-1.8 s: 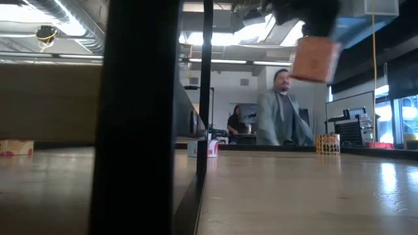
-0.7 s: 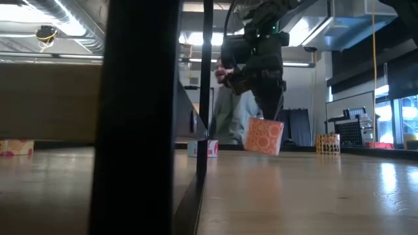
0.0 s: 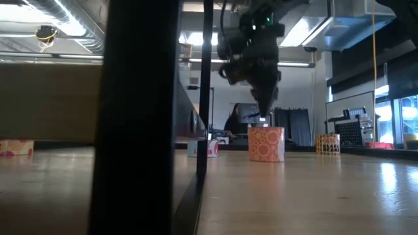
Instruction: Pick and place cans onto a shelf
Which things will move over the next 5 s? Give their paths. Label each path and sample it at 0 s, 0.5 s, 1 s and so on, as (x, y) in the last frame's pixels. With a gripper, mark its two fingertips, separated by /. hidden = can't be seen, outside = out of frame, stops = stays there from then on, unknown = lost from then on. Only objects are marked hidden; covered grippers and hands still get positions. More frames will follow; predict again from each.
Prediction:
orange can with circle pattern: (266, 144) (266, 144) (266, 144) (266, 144) (266, 144) (266, 144) (267, 144) (268, 144) (268, 144) (264, 142) (258, 109)
left gripper: outside outside outside outside outside (239, 79)/(247, 78) (244, 91)/(251, 89) (251, 112)/(258, 109) (258, 133)/(265, 129) (258, 137)/(263, 133) (255, 99)/(258, 96)
right gripper: (263, 117)/(266, 116) (248, 50)/(256, 46) outside outside outside outside outside outside outside outside outside

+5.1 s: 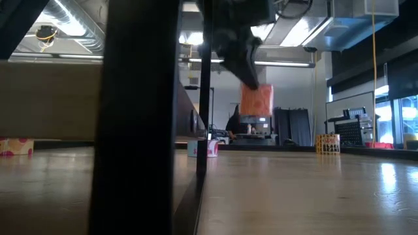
orange can with circle pattern: (257, 101) (233, 35) (189, 7) hidden hidden hidden hidden hidden hidden hidden hidden
left gripper: (254, 89)/(257, 87) (234, 20)/(237, 18) outside outside outside outside outside outside outside outside outside

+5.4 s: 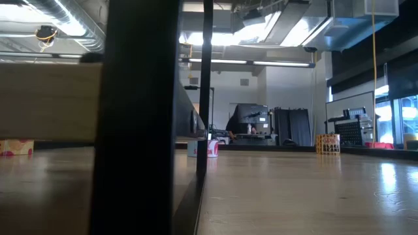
right gripper: outside outside outside (297, 54)/(301, 54) (312, 104)/(317, 104) (316, 126)/(321, 126) (318, 134)/(322, 134) (318, 137)/(323, 136) (318, 138)/(324, 137) (318, 138)/(322, 138) (316, 138)/(320, 138)

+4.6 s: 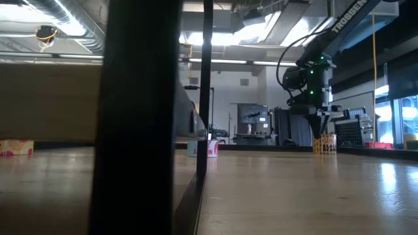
yellow black beans can: (325, 144) (323, 144) (314, 138) (303, 130) (274, 98) (232, 59) (185, 33) (172, 69) (167, 88) (165, 89) (167, 67)
right gripper: (317, 138)/(321, 138) (316, 138)/(319, 138) (307, 133)/(310, 132) (297, 124)/(300, 123) (273, 91)/(276, 90) (236, 47)/(239, 46) (192, 14)/(196, 15) (178, 56)/(182, 55) (171, 72)/(175, 72) (170, 73)/(174, 72) (171, 52)/(175, 51)

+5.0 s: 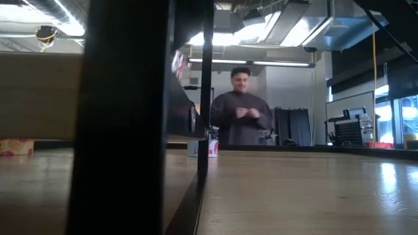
yellow black beans can: (167, 67) (208, 89) (228, 116) (234, 137) (233, 144) stops
left gripper: outside outside outside outside outside outside outside outside outside (214, 90)/(225, 90) (212, 103)/(225, 101)
right gripper: (171, 52)/(175, 51) (216, 76)/(219, 74) (237, 103)/(239, 101) (245, 123)/(248, 121) (237, 100)/(243, 98) (227, 59)/(236, 58) outside outside outside outside outside

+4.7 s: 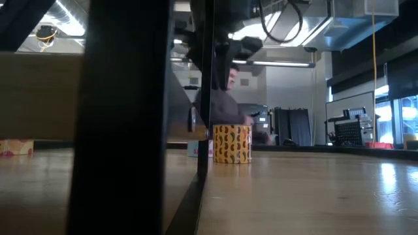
yellow black beans can: (233, 144) (233, 144) (233, 144) (232, 144) (233, 144) (225, 117) (200, 74) hidden hidden hidden (44, 21)
left gripper: (214, 90)/(225, 90) (211, 111)/(225, 109) (209, 128)/(226, 124) (213, 131)/(227, 128) (219, 132)/(226, 130) (215, 105)/(219, 104) (192, 60)/(196, 59) outside outside outside outside

